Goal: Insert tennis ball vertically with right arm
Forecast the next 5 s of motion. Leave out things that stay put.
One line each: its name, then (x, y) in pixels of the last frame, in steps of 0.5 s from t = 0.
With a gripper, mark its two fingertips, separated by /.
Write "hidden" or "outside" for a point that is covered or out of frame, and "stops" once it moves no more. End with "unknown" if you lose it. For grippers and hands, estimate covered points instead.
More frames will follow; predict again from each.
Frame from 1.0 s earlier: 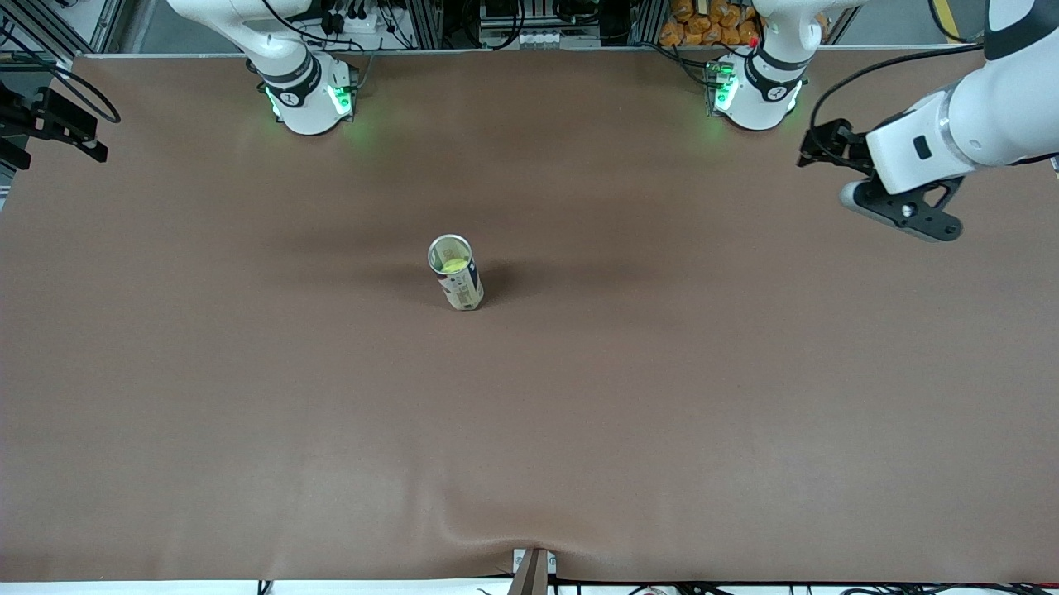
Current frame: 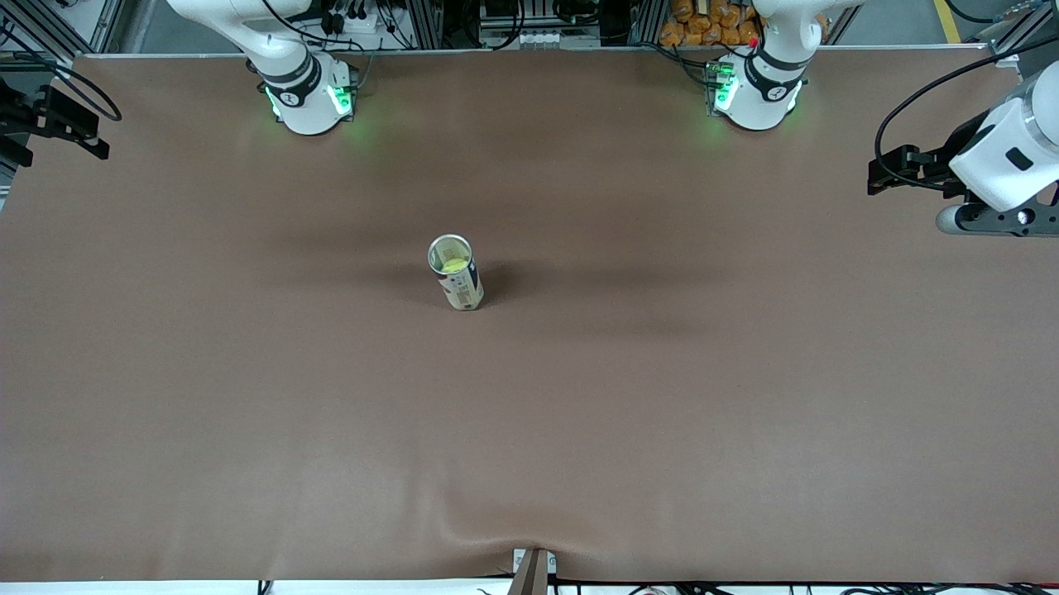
robot's left gripper: (872, 188)/(942, 191) (879, 193)/(949, 194) (897, 197)/(968, 198) (904, 188)/(976, 187) (918, 183)/(991, 181) (940, 181)/(1013, 179) (936, 183)/(1010, 182) stops
robot's right gripper: (34, 160)/(105, 153) (36, 157)/(106, 150) (35, 155)/(105, 149) (16, 149)/(92, 142) (12, 150)/(88, 144) (8, 150)/(85, 144) stops

